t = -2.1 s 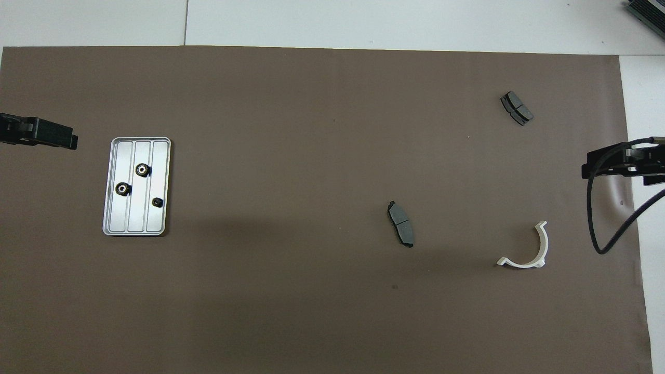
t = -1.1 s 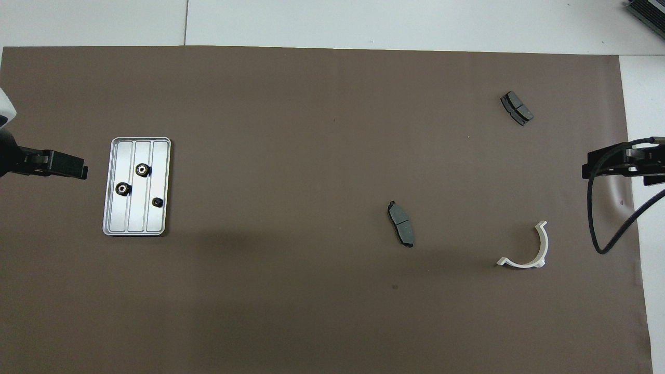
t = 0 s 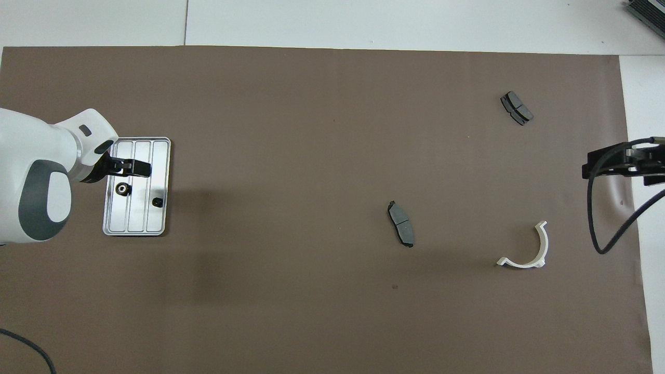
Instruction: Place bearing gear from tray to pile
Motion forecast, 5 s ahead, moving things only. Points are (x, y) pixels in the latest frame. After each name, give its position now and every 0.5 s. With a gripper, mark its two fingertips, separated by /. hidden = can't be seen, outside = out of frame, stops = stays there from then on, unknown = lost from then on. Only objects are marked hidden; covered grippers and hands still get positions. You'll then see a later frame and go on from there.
black bearing gear with silver centre: hidden (143, 169) (143, 169) (143, 169) (141, 160) (188, 161) (251, 163) hidden hidden hidden (314, 182)
robot's left gripper: (145, 170)/(105, 169) (158, 168)/(124, 168) (153, 166)/(129, 167) (149, 165)/(135, 165) (146, 156)/(133, 157) (215, 145)/(202, 149) (287, 168)/(273, 172) (326, 172)/(302, 176) (312, 157)/(275, 166) (200, 139)/(162, 147) (156, 161)/(118, 166)
robot's right gripper: (645, 178)/(587, 172) (644, 179)/(586, 173) (644, 179)/(586, 173) (644, 179)/(586, 173) (644, 179)/(586, 173) (644, 179)/(586, 173) (645, 180)/(587, 173) (645, 180)/(587, 174) (644, 181)/(586, 174) (582, 162)/(526, 161) (439, 152)/(393, 148)

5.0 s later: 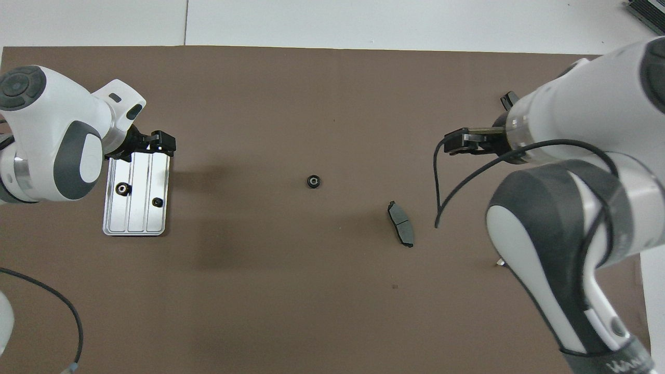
black bearing gear with silver centre: (123, 189) (123, 189) (123, 189) (123, 189) (123, 189) (123, 189) (123, 189) (123, 189) (124, 188) (140, 176) (163, 158)
robot's left gripper: (157, 160)/(118, 165) (144, 179)/(108, 184) (141, 188)/(105, 196) (144, 185)/(110, 201) (138, 183)/(108, 201) (134, 183)/(109, 200) (133, 185)/(114, 198) (130, 187)/(117, 196) (130, 183)/(119, 191) (177, 157)/(165, 165) (287, 174)/(274, 178)
robot's right gripper: (442, 152)/(397, 148) (357, 172)/(319, 169) (341, 169)/(305, 165) (336, 180)/(300, 178) (332, 188)/(305, 186) (328, 185)/(304, 183) (327, 186)/(305, 184) (323, 186)/(310, 185) (359, 163)/(345, 162) (472, 141)/(457, 142) (512, 162)/(499, 164)

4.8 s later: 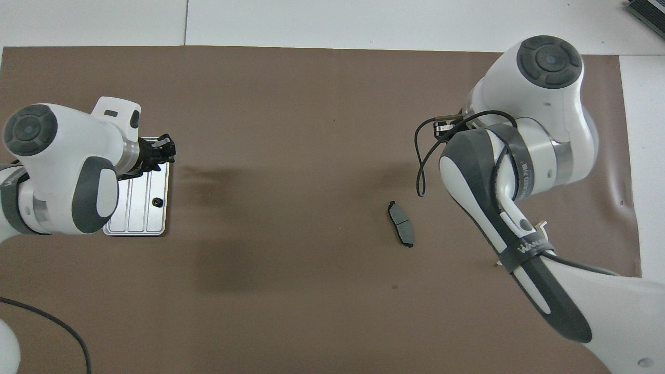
black bearing gear with silver centre: (163, 158) hidden hidden (323, 184) (323, 184) hidden hidden hidden hidden hidden hidden
robot's left gripper: (254, 169)/(242, 174) (325, 173)/(312, 176) (346, 180)/(313, 185) (258, 146)/(222, 160) (196, 165)/(163, 185) (170, 172)/(143, 200) (163, 175)/(146, 205) (162, 183)/(148, 210) (162, 189)/(150, 213) (159, 190)/(149, 211) (149, 190)/(141, 210)
robot's right gripper: (507, 154)/(493, 155) (515, 171)/(502, 172) (524, 164)/(495, 168) (498, 151)/(457, 152) (394, 170)/(354, 170) (344, 181)/(308, 182) (343, 183)/(308, 185) (338, 185)/(316, 186) (338, 185)/(317, 186) (332, 186)/(319, 186) (340, 181)/(327, 182)

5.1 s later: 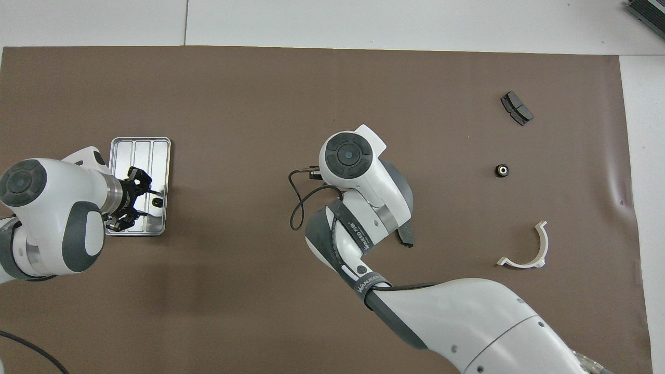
small black gear: (157, 202) (157, 202) (157, 202) (157, 202) (157, 195) (157, 164) hidden hidden (321, 182) (321, 182) hidden
robot's left gripper: (150, 190)/(142, 210) (156, 190)/(149, 210) (159, 192)/(154, 209) (158, 196)/(155, 205) (154, 183)/(151, 193) (181, 149)/(177, 158) (286, 165)/(277, 171) (327, 173)/(316, 177) (324, 159)/(287, 169) (160, 131)/(112, 138) (68, 144)/(14, 149)
robot's right gripper: (346, 178)/(333, 178) (449, 155)/(435, 156) (474, 180)/(462, 183) (481, 186)/(459, 190) (493, 169)/(456, 173) (510, 151)/(470, 155) (519, 138)/(476, 141) (514, 140)/(473, 143) (494, 144)/(453, 147) (412, 162)/(373, 165) (342, 177)/(307, 179)

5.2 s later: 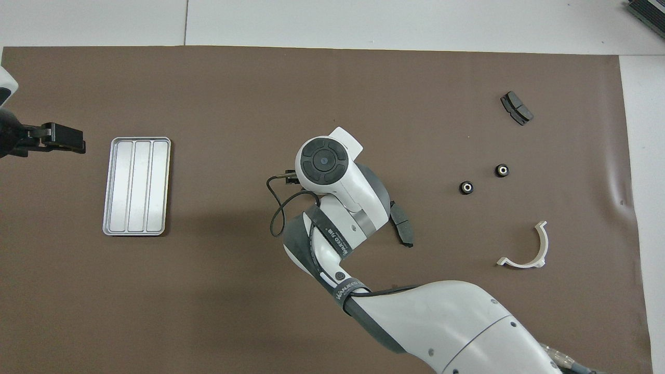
robot's left gripper: (78, 146)/(24, 150) (83, 146)/(28, 149) (82, 145)/(28, 148) (83, 145)/(28, 148) (87, 150)/(33, 153) (102, 155)/(49, 156) stops
robot's right gripper: (338, 178)/(302, 180) (333, 181)/(312, 182) (333, 183)/(315, 185) (328, 182)/(319, 183) (362, 155)/(352, 155) (458, 123)/(448, 123) (481, 125)/(472, 125) (480, 132)/(466, 132) (513, 122)/(474, 122) (572, 131)/(524, 128) (635, 167)/(577, 161)

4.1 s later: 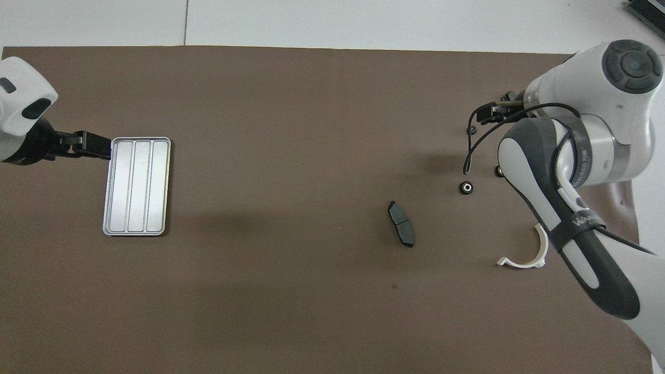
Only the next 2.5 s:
robot's right gripper: (527, 122)/(485, 121) (589, 138)/(539, 135) (659, 175)/(599, 169) (644, 179)/(586, 175) (652, 181)/(594, 176) (644, 184)/(586, 181)

